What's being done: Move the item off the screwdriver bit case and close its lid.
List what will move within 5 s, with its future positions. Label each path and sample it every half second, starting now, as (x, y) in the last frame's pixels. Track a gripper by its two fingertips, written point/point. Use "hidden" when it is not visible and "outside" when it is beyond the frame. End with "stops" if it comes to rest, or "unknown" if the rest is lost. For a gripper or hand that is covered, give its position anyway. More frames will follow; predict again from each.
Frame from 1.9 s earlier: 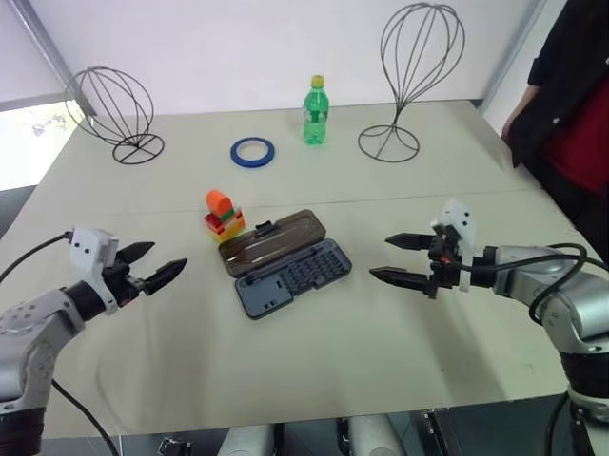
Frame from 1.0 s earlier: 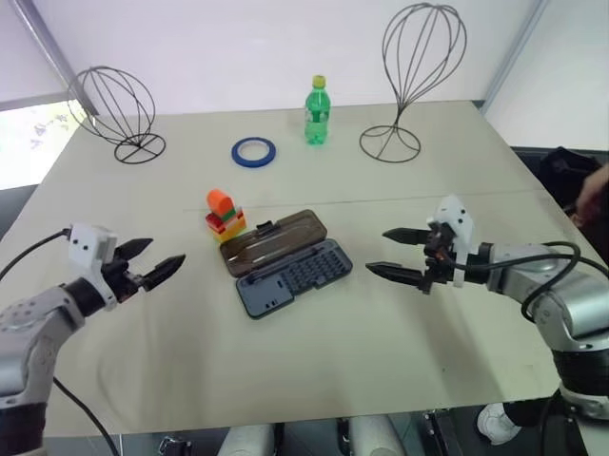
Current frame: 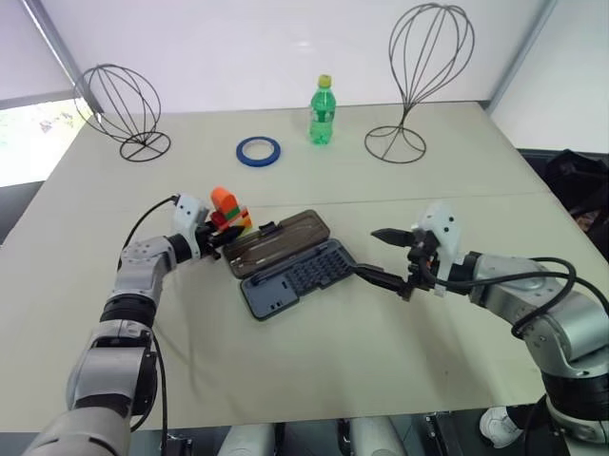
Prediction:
colorful toy block stack: (230, 214) (122, 232) (39, 259) (29, 278) (37, 281) stops
dark screwdriver bit case: (285, 264) (285, 264) (285, 264) (285, 264) (285, 264) (285, 264) (285, 264) (284, 270) (282, 280) stops
left gripper: (221, 221)/(245, 227) (121, 237)/(142, 239) (42, 260)/(60, 258) (24, 282)/(54, 272) (80, 312)/(124, 313) (194, 226)/(216, 250) (235, 227)/(243, 249) (246, 237)/(248, 245) (250, 236)/(250, 240) (253, 225)/(252, 249) (222, 197)/(232, 229)
right gripper: (370, 233)/(349, 267) (363, 232)/(343, 265) (356, 231)/(337, 262) (354, 234)/(336, 266) (351, 229)/(334, 258) (354, 222)/(332, 253) (379, 226)/(346, 256) (381, 237)/(351, 270) (370, 254)/(346, 294) (366, 255)/(343, 296) (369, 243)/(347, 279)

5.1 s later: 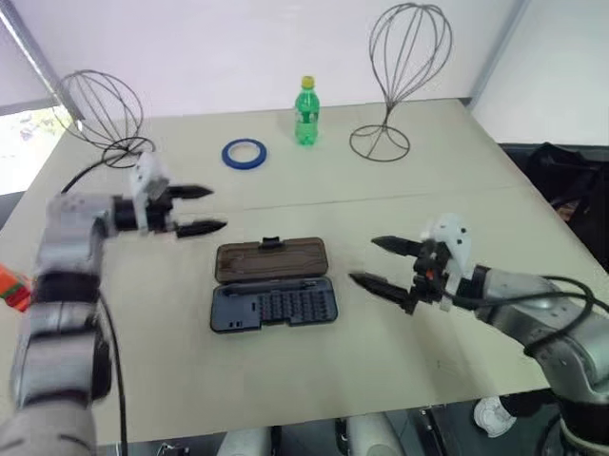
dark screwdriver bit case: (282, 282) (282, 282) (282, 282) (277, 285) (274, 282) (276, 276) (281, 276) (280, 274) (280, 283) (281, 292) (281, 295)
left gripper: (214, 191)/(227, 223) (236, 286)/(240, 294) (245, 300)/(245, 303) (245, 307)/(245, 311) (252, 305)/(252, 309) (245, 288)/(245, 292) (216, 234)/(216, 237) (234, 243)/(235, 247) (234, 225)/(235, 228) (234, 207)/(234, 210) (247, 214)/(247, 217)
right gripper: (370, 240)/(348, 275) (360, 201)/(336, 231) (334, 210)/(317, 240) (316, 233)/(310, 244) (309, 234)/(306, 238) (315, 228)/(315, 232) (314, 225)/(315, 229) (314, 218)/(315, 233) (331, 212)/(323, 235) (347, 206)/(332, 237) (321, 252)/(313, 272)

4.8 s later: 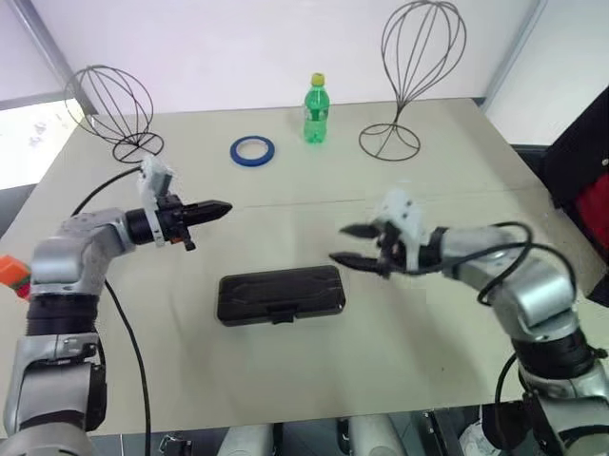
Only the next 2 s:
left gripper: (232, 205)/(232, 207) (269, 228)/(269, 231) (287, 246)/(287, 249) (282, 258)/(281, 261) (276, 270)/(274, 273)
right gripper: (339, 230)/(328, 255) (293, 284)/(289, 299) (271, 316)/(271, 321) stops

